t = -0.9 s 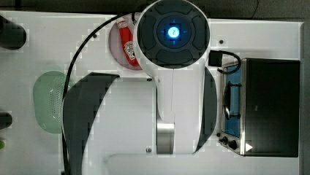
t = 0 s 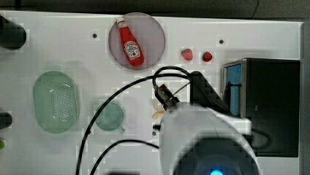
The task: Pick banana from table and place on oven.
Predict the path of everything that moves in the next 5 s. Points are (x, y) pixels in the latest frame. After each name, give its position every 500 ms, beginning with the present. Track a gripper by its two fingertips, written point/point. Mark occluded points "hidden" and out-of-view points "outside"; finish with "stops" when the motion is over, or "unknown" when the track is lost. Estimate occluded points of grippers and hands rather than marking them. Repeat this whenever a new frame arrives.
gripper: (188, 125)/(167, 97) (178, 119)/(164, 99) (171, 110)/(157, 92) (161, 114)/(148, 99) (162, 113)/(154, 104) (161, 110)/(156, 104) (159, 110)/(153, 104) (182, 96)/(174, 85) (250, 91)/(242, 81) (279, 121)/(271, 114) (292, 119)/(274, 104)

